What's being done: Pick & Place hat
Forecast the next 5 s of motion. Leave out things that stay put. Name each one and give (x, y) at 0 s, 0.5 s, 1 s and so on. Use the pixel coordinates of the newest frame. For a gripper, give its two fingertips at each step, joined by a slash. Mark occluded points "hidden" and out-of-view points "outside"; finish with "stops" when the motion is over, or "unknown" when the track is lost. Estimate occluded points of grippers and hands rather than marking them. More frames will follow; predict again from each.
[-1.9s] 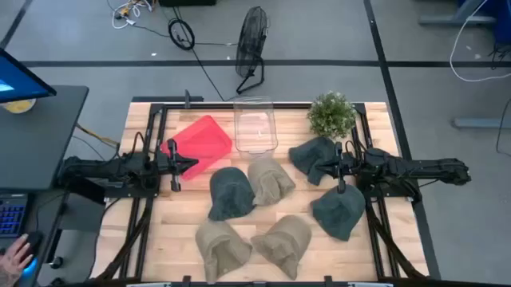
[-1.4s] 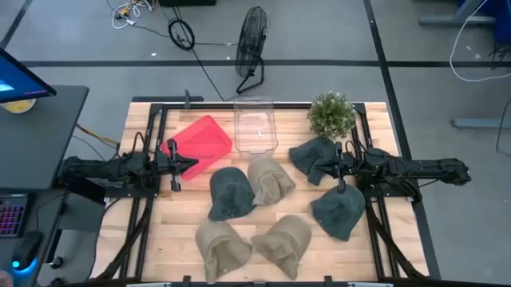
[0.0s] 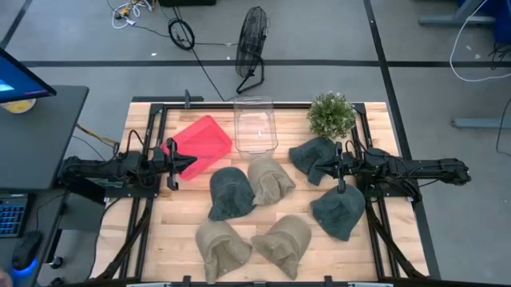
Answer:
dark green cap: (231, 193) (231, 193) (231, 193) (231, 193) (231, 193) (231, 193) (231, 193) (231, 192) (233, 190) (222, 174) (197, 147)
robot's left gripper: (197, 158)/(197, 159) (193, 153)/(193, 154) (204, 155)/(204, 156) (217, 154)/(218, 165) (230, 164)/(231, 174) (233, 181)/(234, 190) (227, 185)/(228, 193) (225, 187)/(227, 196) (229, 187)/(229, 188) (215, 169)/(215, 169) (193, 138)/(193, 139)
robot's right gripper: (314, 168)/(314, 166) (319, 157)/(319, 156) (318, 154)/(318, 152) (298, 158)/(298, 152) (282, 165)/(282, 155) (279, 168)/(279, 158) stops

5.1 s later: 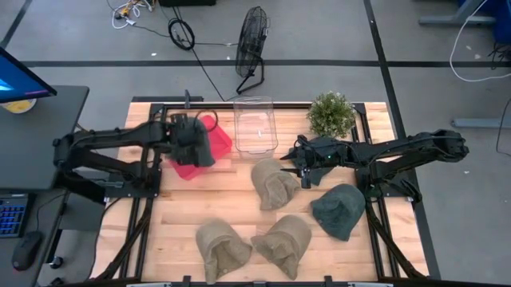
dark green cap: (192, 142) (188, 137) (189, 127) (191, 122) (198, 136) (202, 144) (207, 144) (208, 144) (210, 147) (215, 155) (215, 155)
red plastic tray: (196, 147) (193, 143) (192, 142) (192, 142) (196, 148) (203, 154) (210, 149) (212, 148) (212, 150) (214, 155) (214, 155)
clear plastic container: (255, 127) (255, 127) (255, 127) (255, 127) (256, 127) (258, 127) (265, 125) stops
robot's left gripper: (191, 135)/(191, 135) (192, 129)/(192, 129) (194, 123)/(194, 123) (194, 117)/(193, 117) (203, 131)/(203, 132) (211, 136)/(211, 140) (215, 135)/(216, 143) (206, 128)/(209, 135) (205, 139)/(205, 139) (207, 140)/(207, 140) (213, 142)/(213, 143)

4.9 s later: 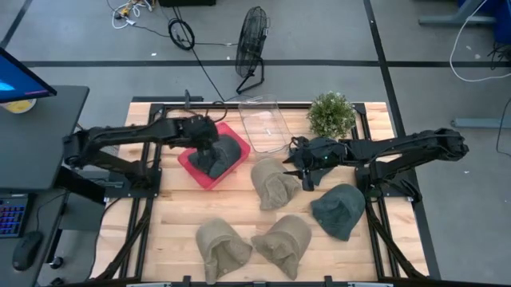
dark green cap: (314, 159) (314, 159) (314, 159) (313, 159) (313, 161) (312, 162) (289, 173) (278, 175) (275, 171) (274, 167) (273, 163)
robot's left gripper: (212, 142)/(212, 142) (218, 138)/(219, 145) (219, 138)/(220, 146) (219, 138)/(220, 146) (218, 139)/(220, 147) (219, 139)/(221, 147) (244, 150)/(245, 158) (269, 155)/(270, 163) (272, 157)/(274, 166) (273, 151)/(275, 163) (267, 150)/(270, 162)
robot's right gripper: (284, 174)/(283, 164) (308, 154)/(313, 146) (312, 152)/(318, 146) (316, 150)/(323, 145) (318, 156)/(323, 152) (317, 156)/(317, 156) (294, 165)/(295, 165) (281, 168)/(281, 167) (280, 162)/(280, 162) (278, 160)/(278, 160) (274, 155)/(274, 155)

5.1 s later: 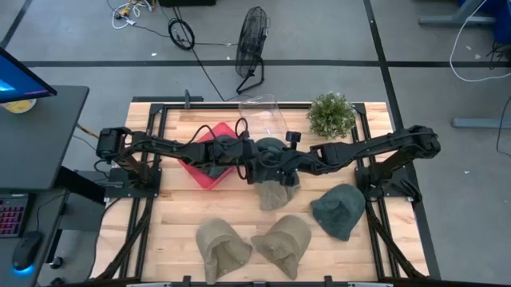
dark green cap: (273, 163) (270, 167) (241, 153) (211, 154) (214, 154) (216, 154) (219, 159) stops
robot's left gripper: (267, 150)/(270, 161) (265, 157)/(266, 158) (234, 144)/(234, 144) (212, 145)/(212, 145) (219, 146)/(219, 146) (220, 144)/(220, 144) (224, 151)/(224, 152) (224, 147)/(223, 153) (222, 143)/(222, 152) (221, 150)/(220, 157) (221, 150)/(221, 157)
robot's right gripper: (274, 155)/(274, 155) (272, 159)/(273, 153) (276, 167)/(277, 158) (274, 166)/(276, 157) (275, 166)/(277, 157) (275, 166)/(277, 157) (275, 165)/(276, 157) (275, 165)/(276, 157) (275, 166)/(277, 157) (303, 186)/(306, 179) (333, 207)/(337, 199)

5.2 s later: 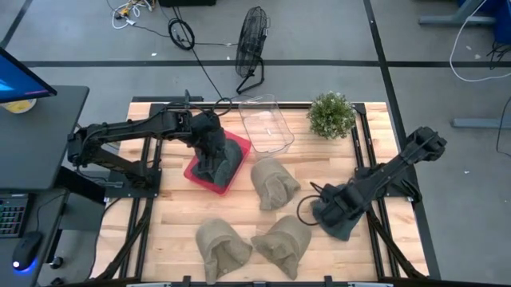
dark green cap: (339, 211) (338, 211) (333, 208) (318, 203) (311, 198) (310, 195) (310, 192) (311, 191) (305, 189) (291, 188) (279, 187)
beige cap: (274, 184) (274, 184) (274, 184) (272, 184) (268, 184) (265, 184) stops
robot's left gripper: (222, 150)/(221, 157) (224, 149)/(224, 155) (224, 149)/(224, 155) (232, 149)/(232, 155) (234, 155)/(234, 162) (231, 159)/(231, 166) (231, 159)/(231, 166) (231, 159)/(231, 166) (242, 159)/(241, 166) (266, 166)/(264, 174) (277, 171)/(277, 183)
robot's right gripper: (339, 210)/(344, 202) (342, 212)/(347, 205) (341, 206)/(341, 206) (324, 196)/(324, 196) (315, 193)/(315, 193) (317, 196)/(318, 194) (312, 194)/(316, 184) (314, 185)/(318, 175) (308, 182)/(308, 181) (286, 183)/(286, 182) (279, 179)/(279, 178)

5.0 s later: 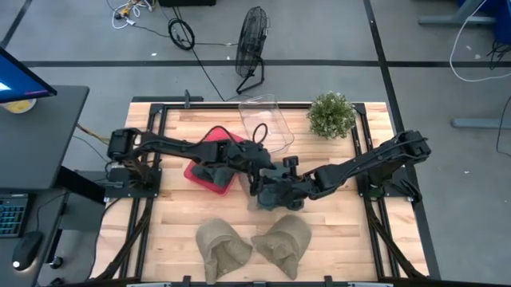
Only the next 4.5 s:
dark green cap: (279, 187) (276, 185) (274, 189) (267, 188) (227, 171) (208, 162) stops
robot's left gripper: (277, 171)/(277, 183) (274, 172)/(275, 183) (271, 176)/(271, 179) (263, 176)/(263, 177) (218, 157)/(218, 157) (211, 149)/(211, 149) (206, 157)/(206, 158) (209, 148)/(210, 154) (224, 156)/(225, 165) (222, 175)/(222, 175)

